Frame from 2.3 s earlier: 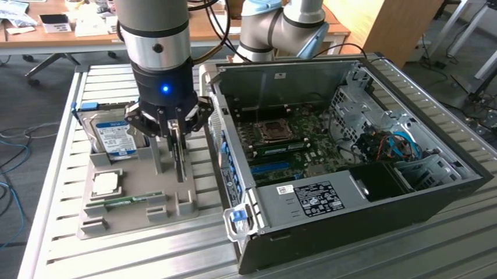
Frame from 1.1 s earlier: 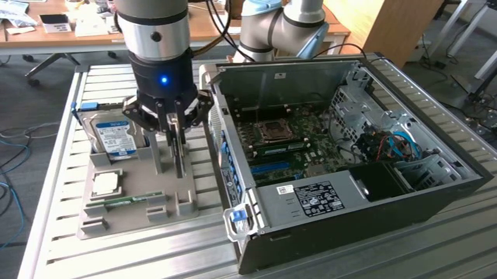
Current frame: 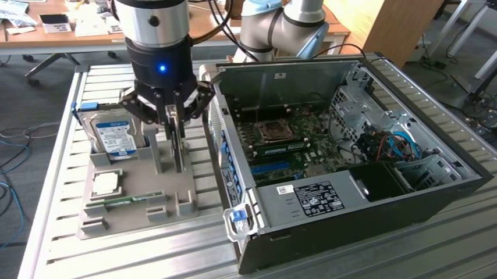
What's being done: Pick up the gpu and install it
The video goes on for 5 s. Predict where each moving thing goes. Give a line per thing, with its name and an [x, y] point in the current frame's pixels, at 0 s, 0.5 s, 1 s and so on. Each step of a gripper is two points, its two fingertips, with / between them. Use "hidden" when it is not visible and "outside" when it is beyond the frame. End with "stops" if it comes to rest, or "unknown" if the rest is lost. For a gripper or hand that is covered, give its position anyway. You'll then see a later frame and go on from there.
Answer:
graphics card: [175, 137] [174, 134] [174, 131] [174, 127] [173, 124] [173, 121] [172, 119] [172, 117] [172, 115] stops
gripper: [181, 136]/[171, 138] [181, 134]/[170, 136] [180, 131]/[170, 133] [180, 128]/[169, 129] [180, 125]/[169, 126] [179, 123]/[168, 124] [179, 120]/[168, 122] [179, 118]/[168, 120] [179, 117]/[167, 118] stops

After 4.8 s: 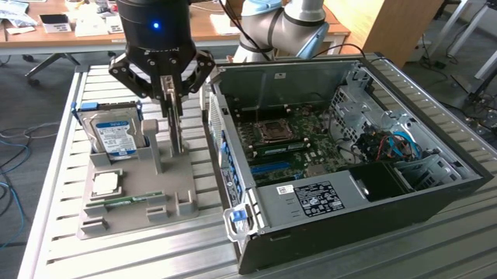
graphics card: [172, 112] [171, 111] [171, 109] [171, 108] [171, 106] [170, 105] [170, 103] [170, 101] [170, 99] [169, 96] [169, 94]
gripper: [178, 114]/[167, 115] [178, 113]/[167, 114] [178, 111]/[166, 113] [178, 110]/[166, 111] [177, 109]/[166, 110] [177, 107]/[166, 108] [177, 106]/[166, 107] [177, 104]/[165, 105] [177, 102]/[165, 103] [176, 100]/[165, 101] [176, 97]/[164, 98]

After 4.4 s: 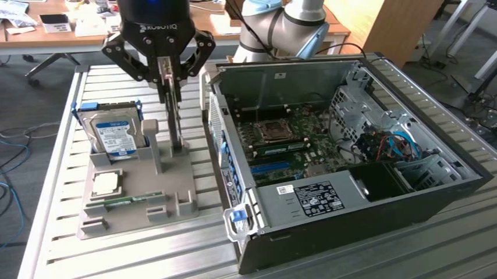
graphics card: [169, 97] [169, 94] [169, 92] [168, 89] [168, 86] [167, 82] [167, 79] stops
gripper: [176, 100]/[165, 101] [176, 98]/[164, 99] [176, 95]/[164, 96] [176, 93]/[163, 94] [175, 91]/[163, 92] [175, 88]/[163, 89] [174, 84]/[162, 85] stops

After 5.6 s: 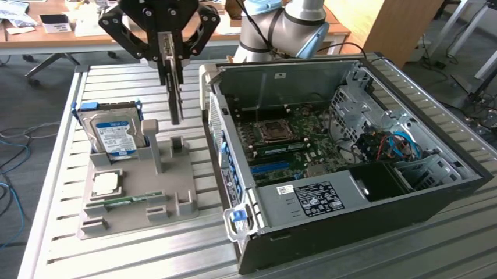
graphics card: [171, 76] [172, 76] [174, 76] [175, 76] [177, 76] [178, 76] [179, 76] [180, 75] stops
gripper: [178, 82]/[165, 83] [179, 82]/[167, 83] [181, 82]/[168, 83] [182, 82]/[169, 83] [183, 82]/[170, 83] [184, 82]/[171, 83] [184, 82]/[172, 83] stops

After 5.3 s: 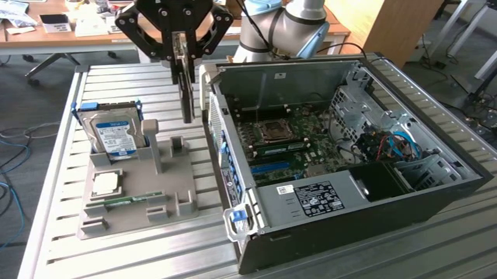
graphics card: [184, 75] [188, 75] [192, 74] [195, 74] [199, 74] [202, 74] [204, 74] [206, 74] [209, 74] [214, 73] [218, 73]
gripper: [189, 81]/[177, 82] [193, 81]/[181, 82] [197, 81]/[185, 82] [201, 80]/[189, 81] [204, 80]/[192, 81] [205, 80]/[193, 81] [206, 80]/[195, 81] [209, 79]/[197, 80] [212, 79]/[200, 80] [215, 79]/[204, 80] [220, 79]/[208, 79]

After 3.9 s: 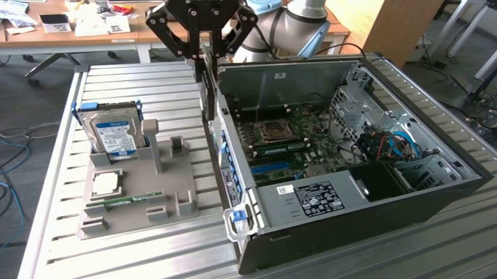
graphics card: [208, 74] [213, 73] [217, 73] [222, 73] [226, 73] [233, 73] [239, 72] [246, 72] [252, 71] [258, 71] [261, 71]
gripper: [211, 79]/[199, 80] [214, 79]/[203, 80] [219, 79]/[207, 80] [223, 78]/[212, 79] [228, 78]/[216, 79] [233, 77]/[222, 78] [239, 77]/[228, 78] [246, 76]/[235, 77] [252, 76]/[241, 77] [257, 75]/[246, 76] [262, 75]/[251, 76]

